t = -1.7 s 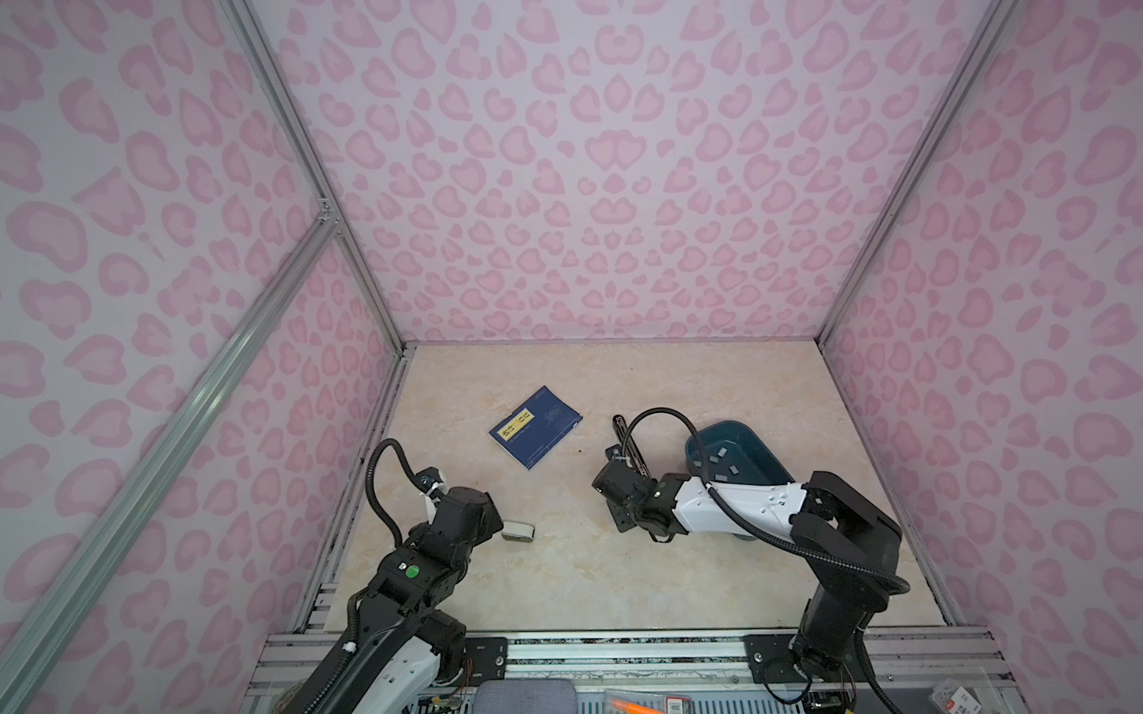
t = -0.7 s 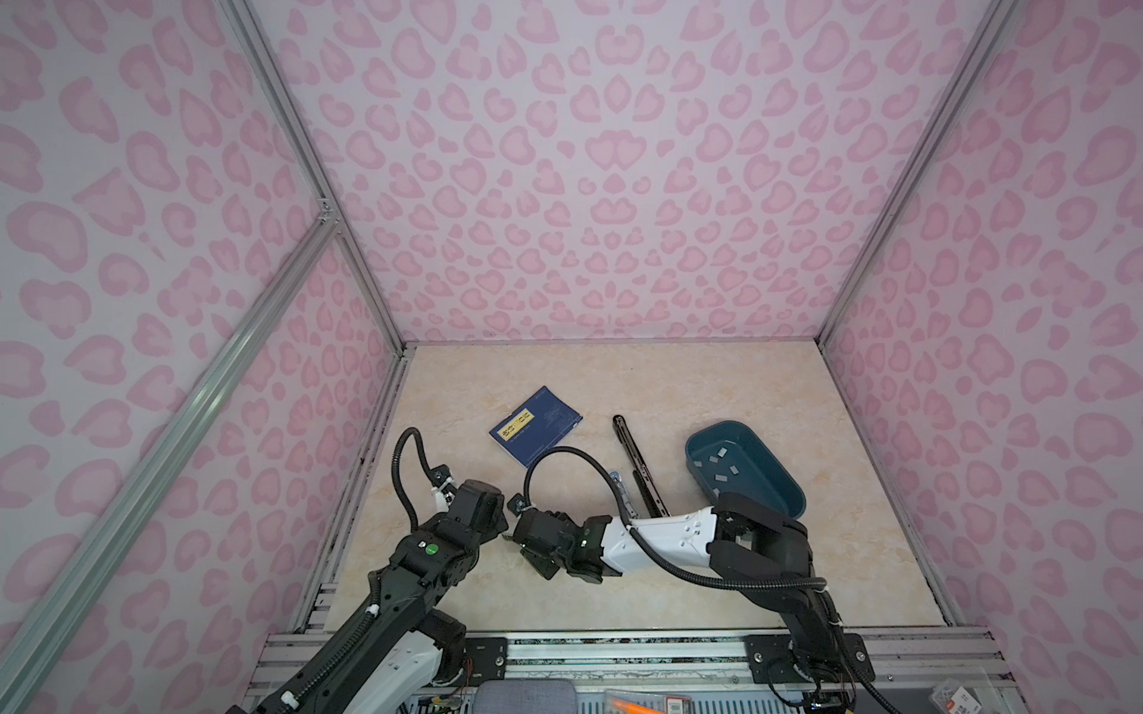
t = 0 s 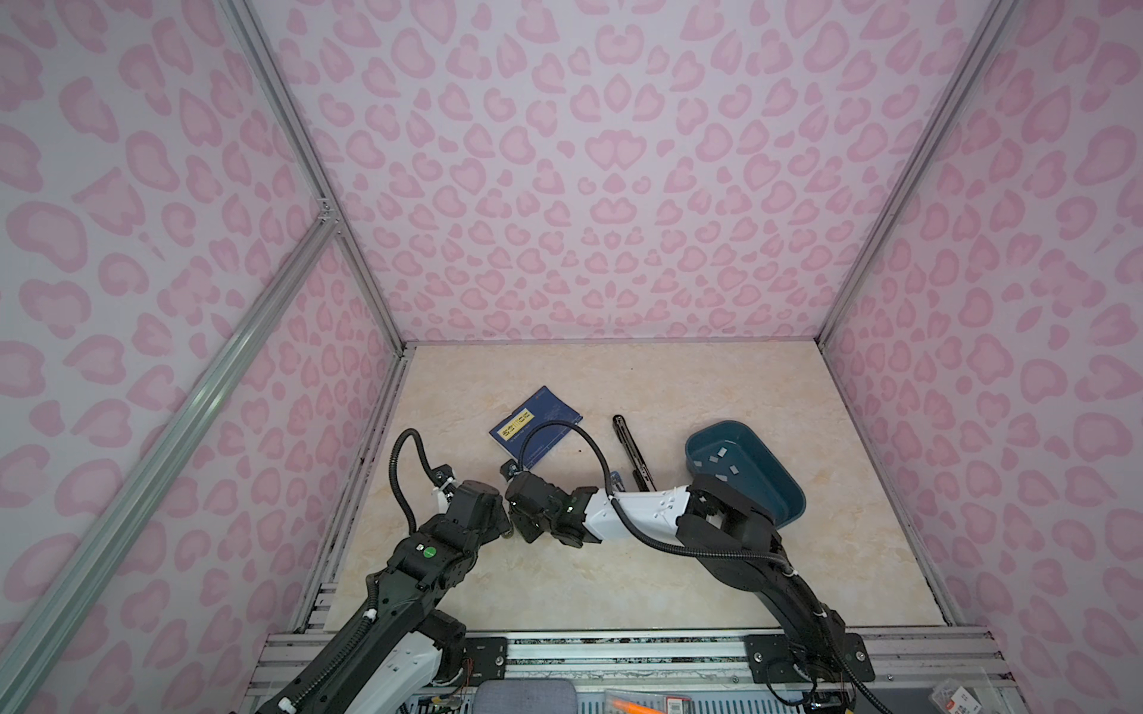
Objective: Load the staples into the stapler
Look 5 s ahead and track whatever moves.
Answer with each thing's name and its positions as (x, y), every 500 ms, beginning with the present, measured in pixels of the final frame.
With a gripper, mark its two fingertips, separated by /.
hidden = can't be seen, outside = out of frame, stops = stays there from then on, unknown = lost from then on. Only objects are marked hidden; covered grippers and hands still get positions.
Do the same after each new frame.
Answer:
robot's left gripper: (446, 524)/(493, 505) (475, 525)/(516, 510) (493, 534)/(518, 523) (495, 523)/(514, 515) (493, 521)/(509, 514) (498, 519)/(505, 516) (509, 488)/(518, 483) (517, 479)/(526, 474) (522, 483)/(531, 478) (532, 490)/(540, 485) (543, 501)/(551, 497)
robot's right gripper: (514, 514)/(530, 501) (531, 506)/(547, 494) (559, 498)/(575, 486) (566, 503)/(583, 491) (565, 502)/(582, 491) (564, 504)/(581, 493) (549, 516)/(565, 505) (532, 504)/(545, 494) (535, 495)/(544, 489) (546, 497)/(552, 492) (557, 472)/(563, 468)

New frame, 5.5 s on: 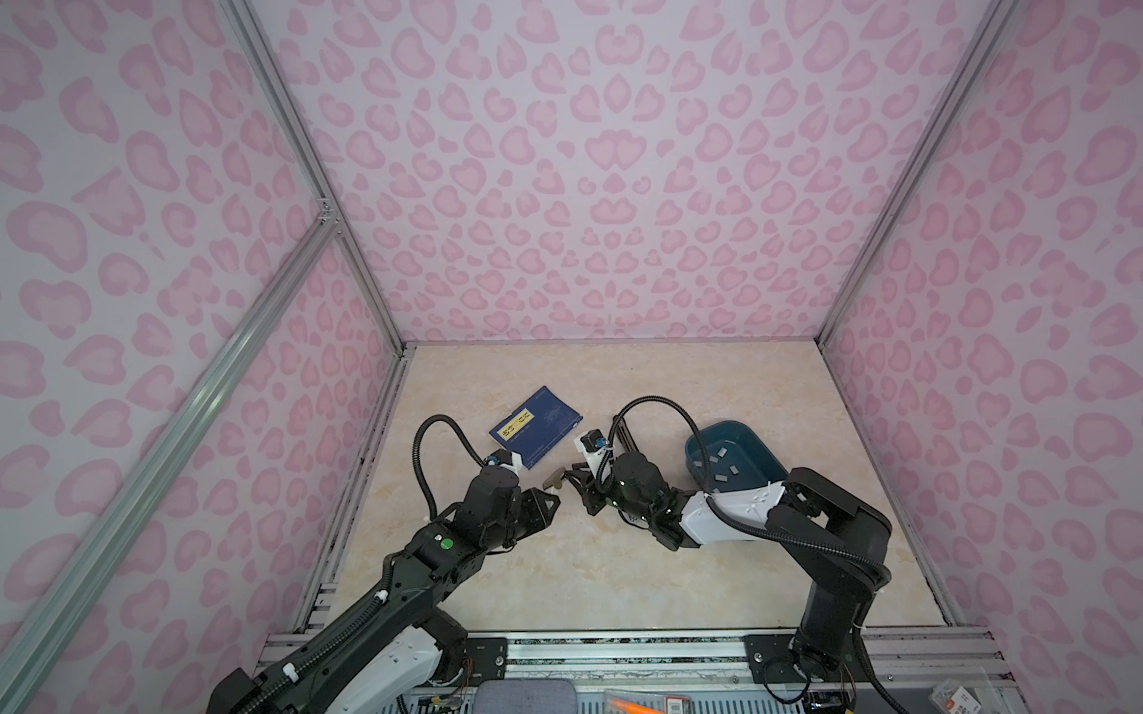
robot's left gripper: (551, 504)/(559, 500) (538, 482)/(546, 475) (542, 496)/(549, 488) (536, 498)/(543, 489) (533, 498)/(540, 489) (537, 499)/(544, 490) (536, 497)/(542, 488) (541, 503)/(547, 494) (537, 502)/(544, 493) (537, 500)/(543, 491) (531, 516)/(558, 478)
robot's right gripper: (563, 474)/(570, 469) (574, 503)/(590, 483) (556, 498)/(575, 473) (539, 510)/(555, 482) (531, 501)/(545, 477) (528, 503)/(540, 481) (528, 496)/(542, 474) (535, 498)/(549, 477) (531, 498)/(542, 482) stops

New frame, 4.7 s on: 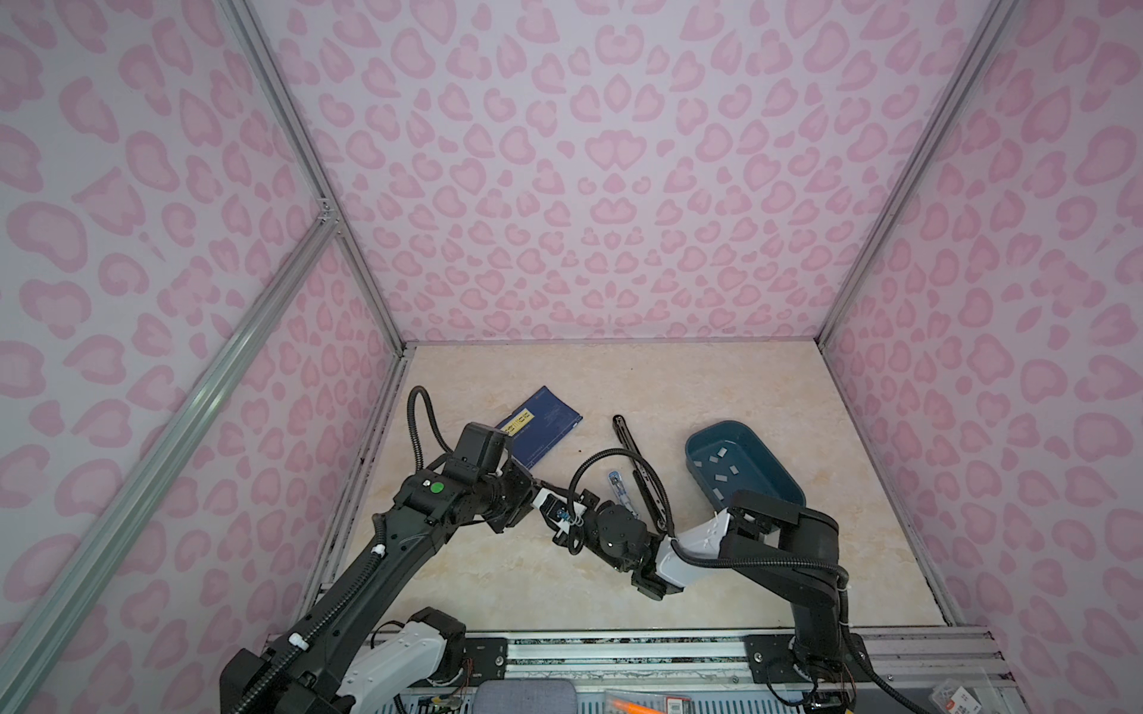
small white stapler: (536, 489) (545, 489) hidden hidden hidden (600, 507) stops
robot's left gripper: (538, 501)/(544, 492) (526, 515)/(554, 475) (453, 503)/(488, 468) (444, 510)/(487, 489) (441, 509)/(484, 488) (440, 509)/(482, 487) (442, 510)/(485, 490) (439, 512)/(482, 491) (434, 509)/(476, 487) (443, 508)/(486, 488) (444, 504)/(487, 485)
robot's right gripper: (533, 495)/(541, 484) (545, 501)/(553, 491) (571, 511)/(580, 505) (593, 508)/(602, 504) (588, 510)/(604, 503) (590, 501)/(613, 492) (719, 456)/(734, 456) (732, 504)/(740, 504) (696, 498)/(707, 498) (719, 475)/(735, 475) (717, 469)/(731, 469)

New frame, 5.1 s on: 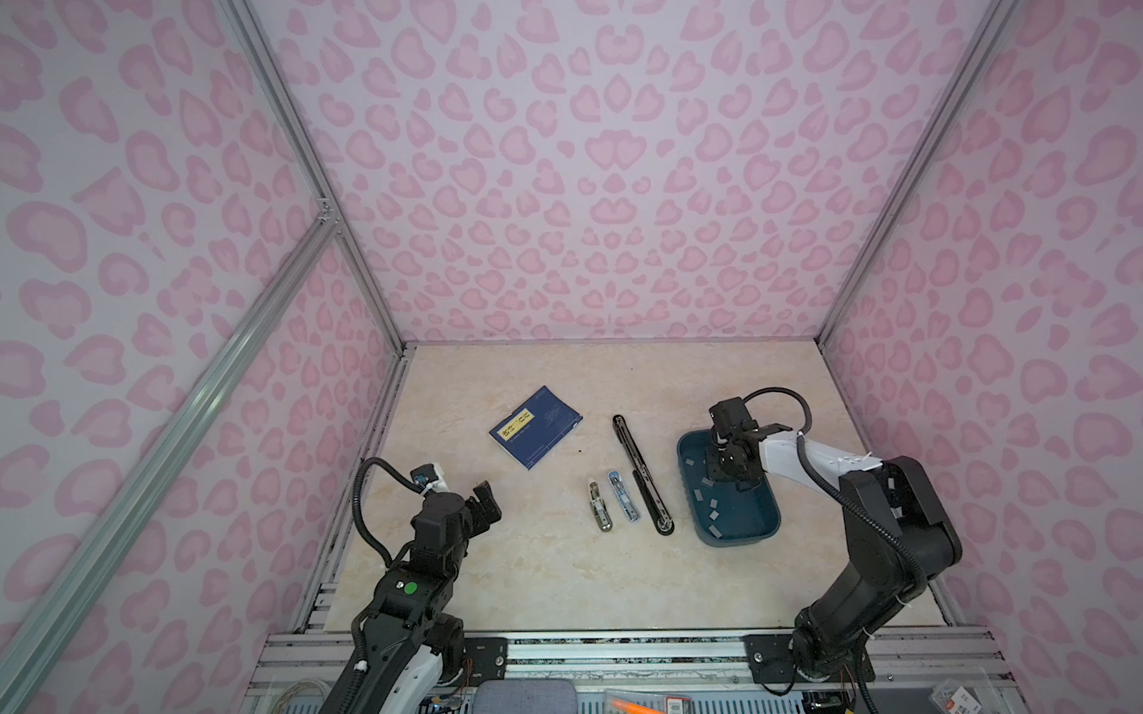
robot's left gripper: (443, 504)/(486, 484) (443, 504)/(486, 484) (443, 504)/(486, 484) (443, 504)/(486, 484) (443, 504)/(486, 484) (454, 502)/(496, 486) (464, 501)/(505, 490) stops
robot's right gripper: (716, 470)/(729, 470) (717, 473)/(726, 473) (718, 474)/(727, 474) (718, 475)/(726, 474) (719, 475)/(724, 475) (715, 455)/(719, 455) (661, 479)/(664, 478) (655, 489)/(658, 488) (655, 494)/(658, 492) stops

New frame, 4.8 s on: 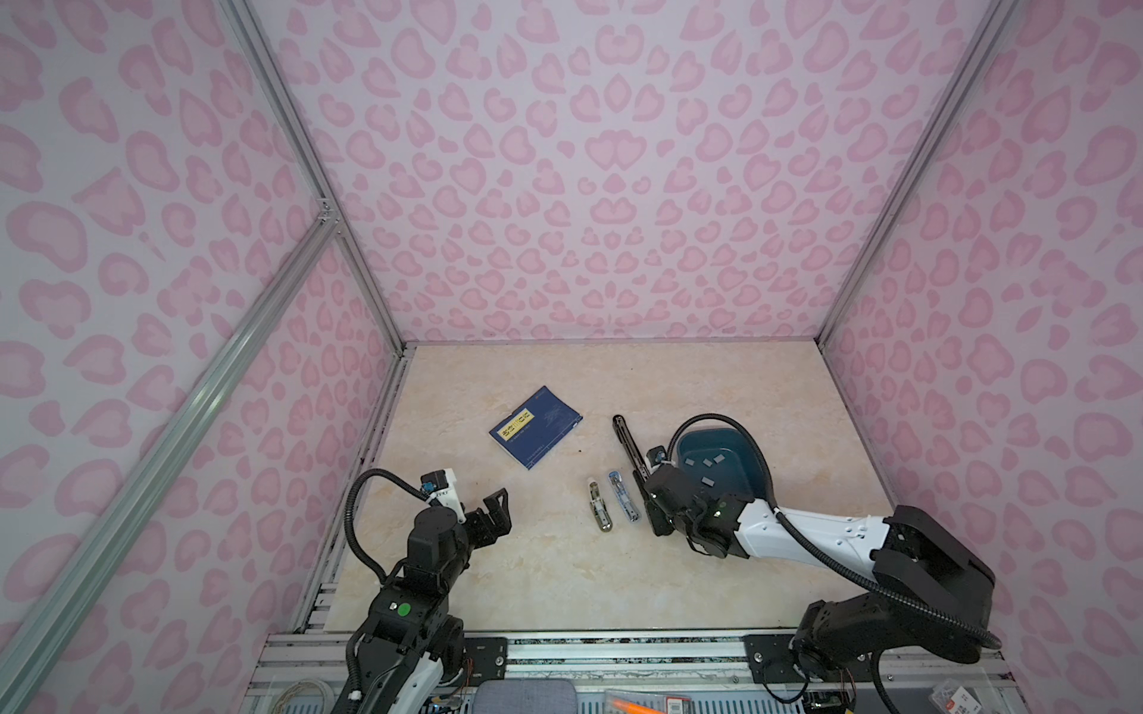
robot's right gripper: (655, 499)/(658, 497) (657, 501)/(660, 499) (659, 502)/(662, 501) (662, 507)/(665, 506) (662, 510)/(665, 509) (662, 510)/(675, 506) (729, 453)/(743, 455) (706, 457)/(720, 459) (697, 474)/(710, 475) stops

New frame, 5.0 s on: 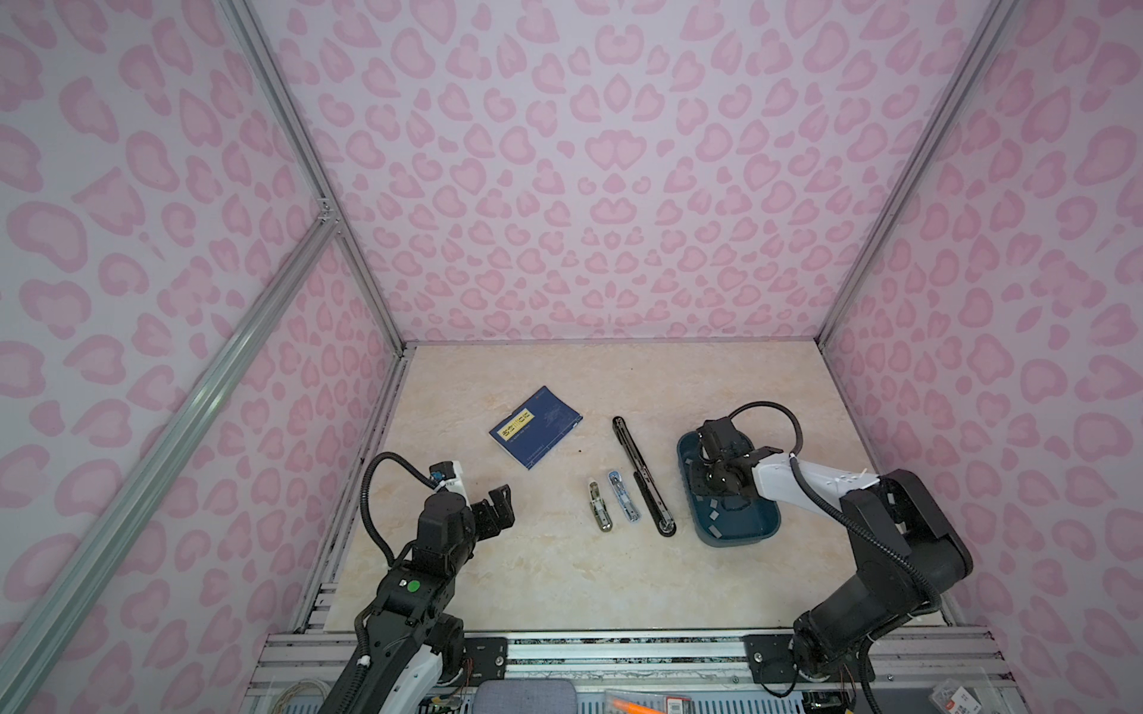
robot's right gripper: (694, 481)/(708, 481) (694, 486)/(708, 487) (695, 490)/(706, 490) (708, 484)/(715, 486) (708, 482)/(716, 484) (709, 483)/(714, 484) (711, 471)/(716, 472) (690, 464)/(695, 463) (635, 482)/(638, 481) (627, 500)/(630, 499) (623, 501)/(626, 499)

